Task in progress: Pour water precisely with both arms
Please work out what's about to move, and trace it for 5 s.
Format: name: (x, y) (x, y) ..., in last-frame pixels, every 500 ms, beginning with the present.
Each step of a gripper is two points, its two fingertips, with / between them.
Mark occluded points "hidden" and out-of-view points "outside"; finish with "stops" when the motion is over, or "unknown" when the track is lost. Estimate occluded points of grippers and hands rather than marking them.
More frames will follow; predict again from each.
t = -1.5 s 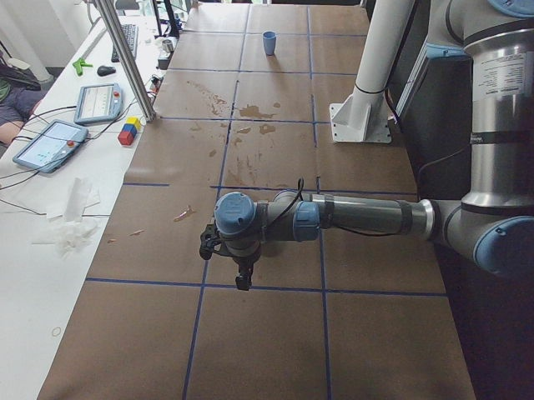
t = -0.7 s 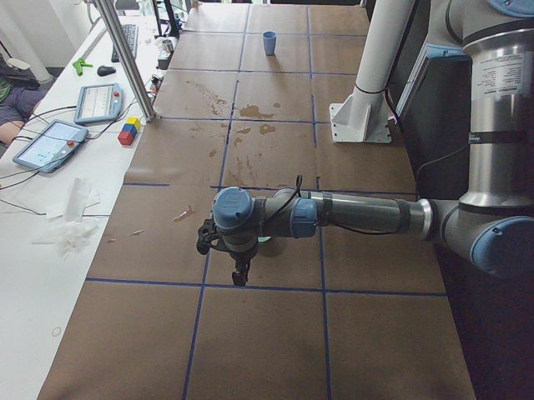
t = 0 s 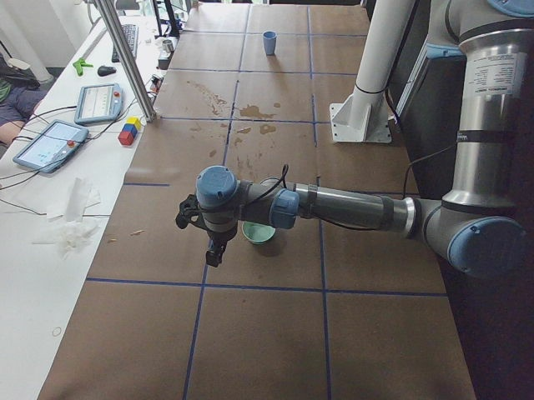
light green bowl: (259, 233) (259, 233) (259, 233) (259, 233) (259, 233) (248, 196) (238, 160) (242, 133) (250, 118) (254, 118) (259, 118)
robot's left gripper: (220, 261)/(232, 234) (230, 248)/(239, 223) (248, 252)/(251, 229) (255, 255)/(258, 235) (259, 244)/(259, 240) (257, 216)/(257, 216) (241, 174)/(241, 173) (246, 140)/(246, 139) (254, 125)/(254, 125) (259, 126)/(259, 125) (258, 125)/(258, 121)

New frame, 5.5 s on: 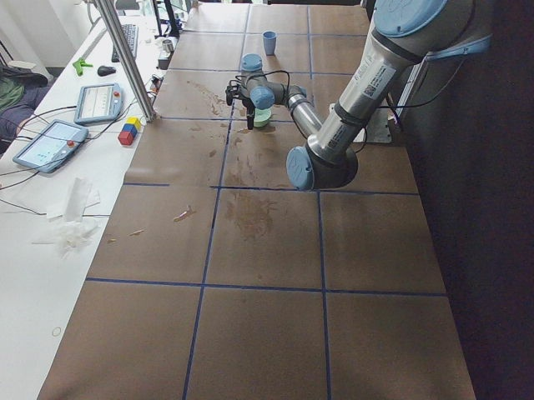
robot's left gripper: (251, 129)/(251, 115) (245, 139)/(248, 123) stops
robot's right gripper: (270, 4)/outside (269, 4)/outside (269, 7)/(268, 1) (273, 22)/(273, 15) (279, 34)/(278, 27) (279, 40)/(278, 33) (278, 46)/(277, 38) (276, 49)/(274, 41) (274, 50)/(272, 41) stops

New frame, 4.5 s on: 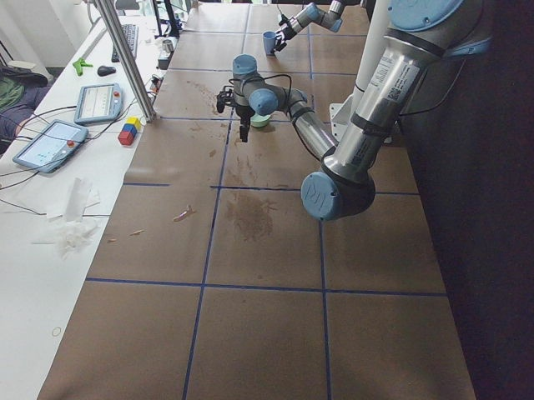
blue cup: (270, 43) (270, 43) (270, 43) (269, 42) (267, 39) (264, 36) (259, 40) (252, 47) (245, 55) (242, 68) hidden
robot's right gripper: (272, 52)/(271, 43) (271, 52)/(270, 43) (271, 52)/(270, 43) (271, 52)/(270, 43) (269, 50)/(268, 43) (265, 46)/(264, 38) (260, 46)/(257, 38) (252, 57)/(249, 48) (246, 69)/(242, 59) (246, 82)/(243, 69) (253, 88)/(249, 74)

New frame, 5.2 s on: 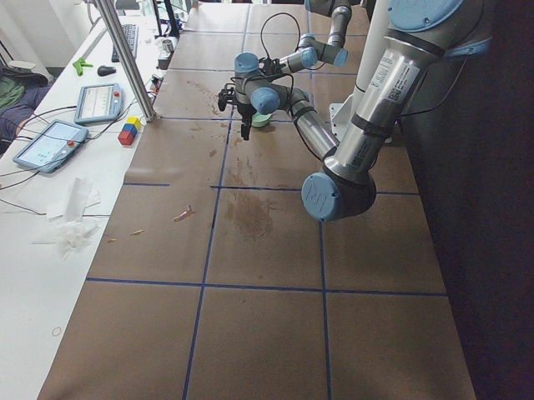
blue cup: hidden hidden hidden hidden hidden hidden hidden hidden hidden (249, 60) (248, 49)
robot's right gripper: (254, 89)/(250, 74) (254, 94)/(250, 80) (253, 93)/(248, 79) (253, 92)/(248, 79) (253, 92)/(248, 79) (253, 92)/(248, 78) (252, 91)/(247, 78) (251, 87)/(246, 73) (251, 84)/(247, 69) (251, 72)/(248, 58) (247, 63)/(246, 51)

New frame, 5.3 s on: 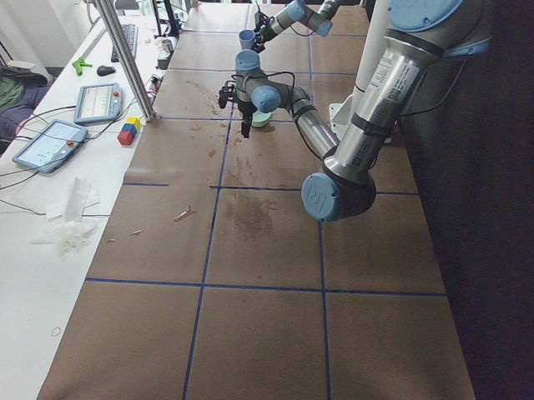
blue cup: (247, 42) (249, 41) (252, 40) (254, 39) (255, 40) (257, 41) stops
robot's right gripper: (250, 54)/(249, 44) (252, 50)/(251, 40) (253, 49)/(252, 40) (256, 49)/(255, 41) (256, 49)/(255, 41) (258, 50)/(257, 43) (259, 52)/(258, 44) (260, 52)/(258, 44) (262, 51)/(260, 42) (267, 51)/(264, 43) (275, 46)/(271, 39)

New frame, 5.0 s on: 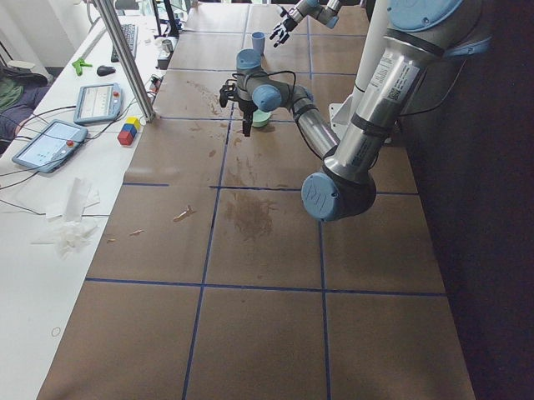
light green bowl: (259, 118) (259, 118) (259, 118) (259, 118) (259, 118) (259, 118) (259, 118) (259, 118) (259, 118) (250, 113) (244, 110)
robot's left gripper: (248, 136)/(251, 120) (248, 136)/(251, 119) (249, 135)/(251, 118) (253, 133)/(255, 117) (257, 127)/(258, 111) (260, 125)/(259, 109) (260, 128)/(258, 113) (262, 127)/(260, 116) (263, 123)/(263, 122) (255, 117)/(255, 117) (244, 126)/(244, 126)
robot's right gripper: (275, 46)/(271, 39) (277, 35)/(273, 28) (274, 18)/(270, 12) (270, 10)/(266, 5) (270, 8)/(268, 2) outside stops

